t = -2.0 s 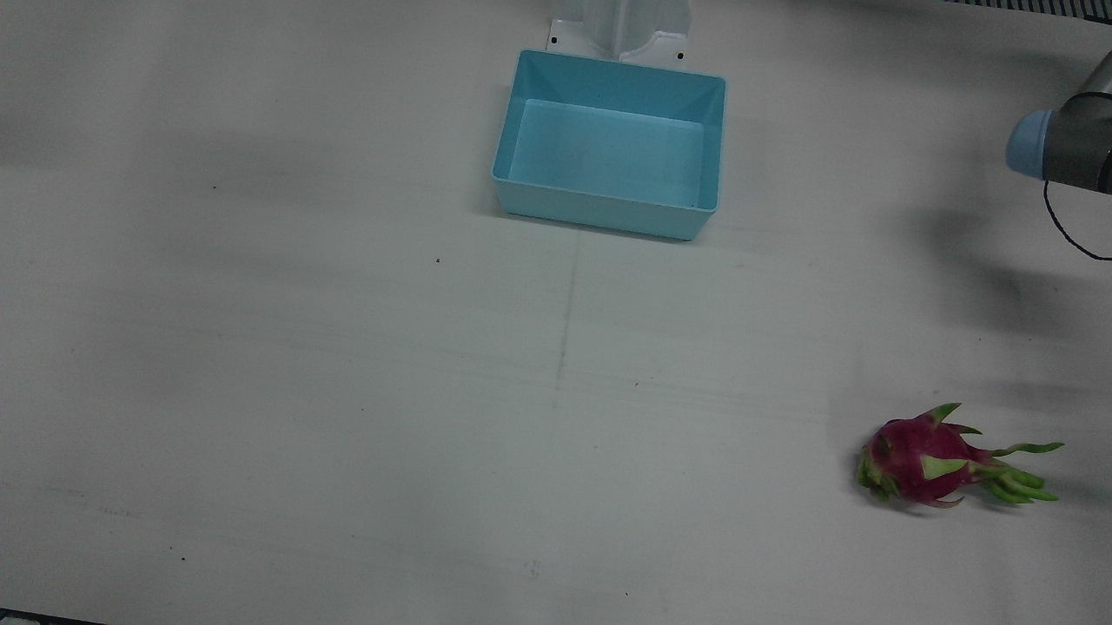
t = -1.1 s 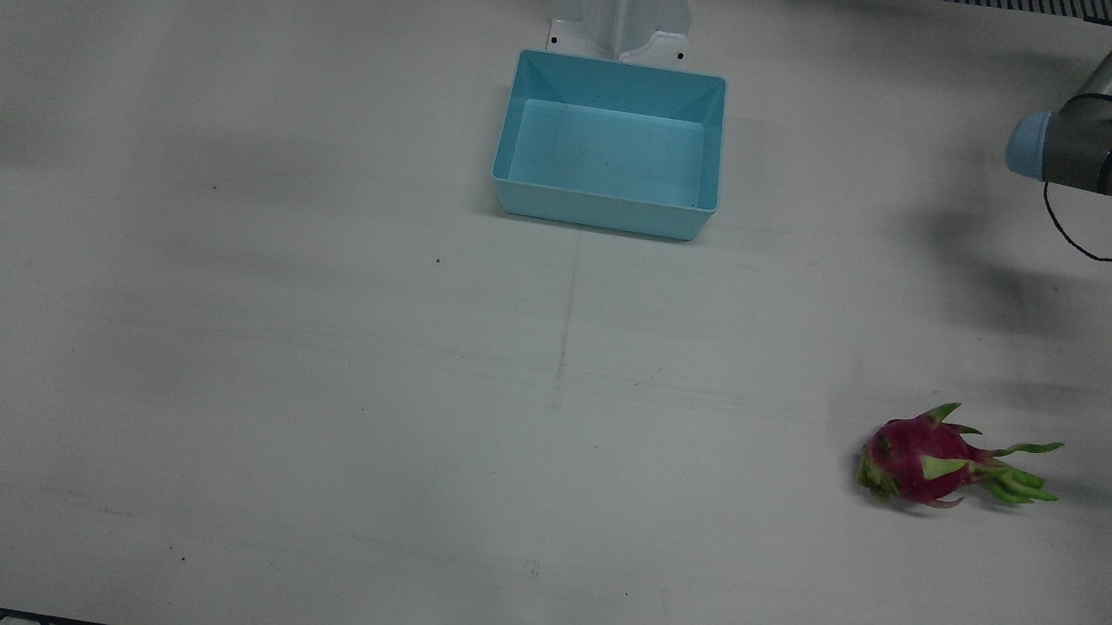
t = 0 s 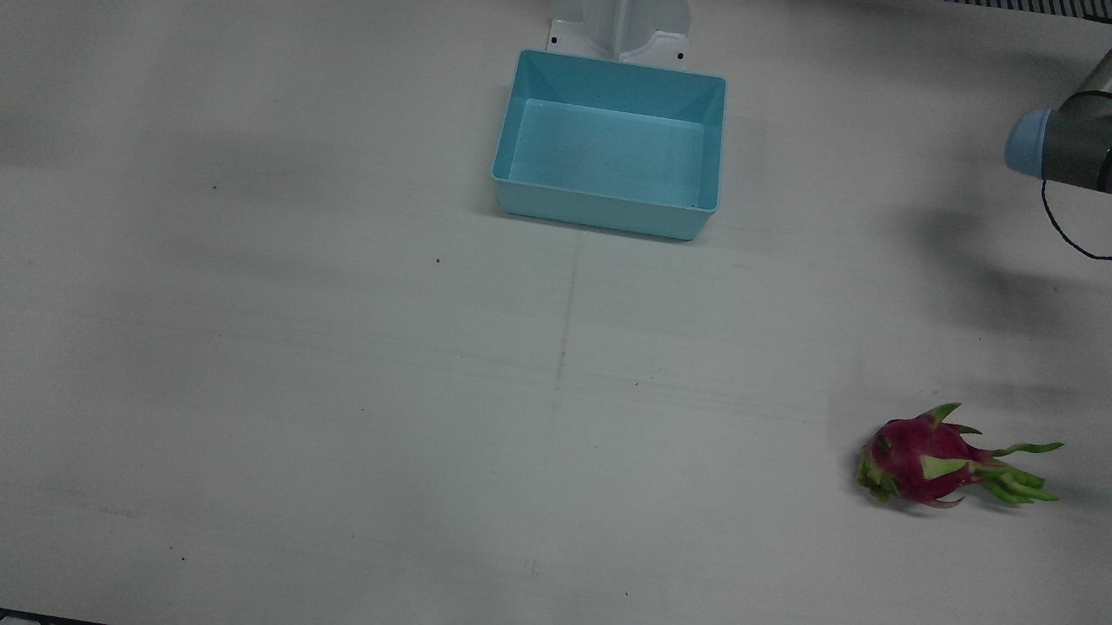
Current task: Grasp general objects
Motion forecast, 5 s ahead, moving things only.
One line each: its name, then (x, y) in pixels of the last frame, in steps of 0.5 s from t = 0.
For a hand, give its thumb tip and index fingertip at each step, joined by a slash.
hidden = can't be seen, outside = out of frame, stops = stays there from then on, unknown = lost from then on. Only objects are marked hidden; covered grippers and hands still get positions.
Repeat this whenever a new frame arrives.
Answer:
white five-fingered robot hand: outside outside outside outside outside (943, 335)/(1007, 524) (919, 344)/(976, 523) (894, 353)/(945, 523) (886, 358)/(938, 523) stops

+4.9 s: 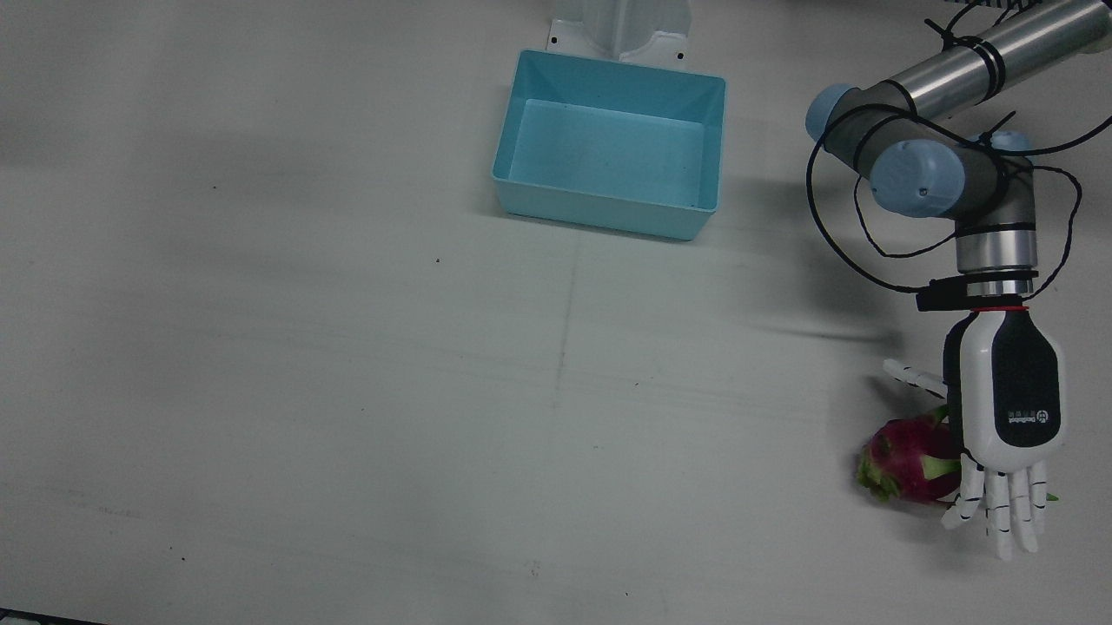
pink dragon fruit: (945, 458) (945, 458) (945, 458) (942, 458) (933, 456) (929, 454) (928, 452) (927, 446) (926, 438) (885, 395) (842, 350)
white five-fingered robot hand: (886, 365)/(947, 524) (885, 370)/(945, 522) (885, 375)/(943, 519) (880, 379)/(937, 514) (866, 380)/(920, 504) (856, 381)/(914, 498) (850, 382)/(915, 494) (841, 382)/(918, 487) (831, 382)/(922, 478) (792, 323)/(883, 443) (751, 261)/(841, 405)

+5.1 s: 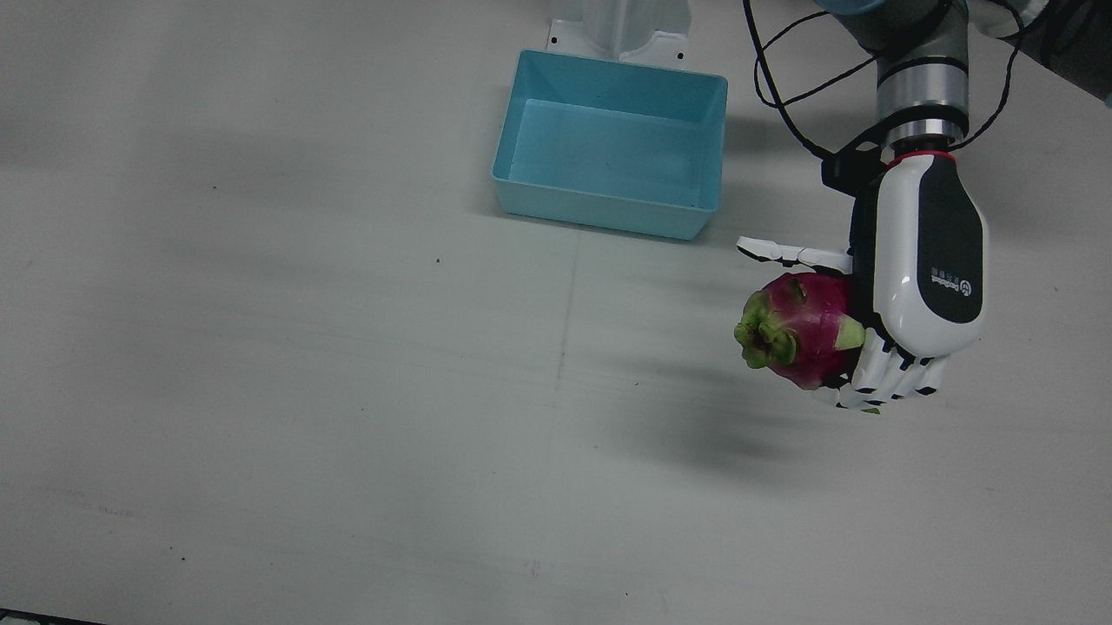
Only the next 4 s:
pink dragon fruit: (831, 339) (655, 222) (572, 141) (569, 91) (552, 41) (552, 27) (560, 24) (574, 29) (582, 31)
white five-fingered robot hand: (740, 245)/(831, 396) (637, 105)/(616, 264) (600, 27)/(516, 169) (620, 4)/(516, 105) (612, 0)/(503, 43) (616, 0)/(498, 18) (629, 0)/(507, 9) (652, 0)/(533, 13) (665, 0)/(547, 16)

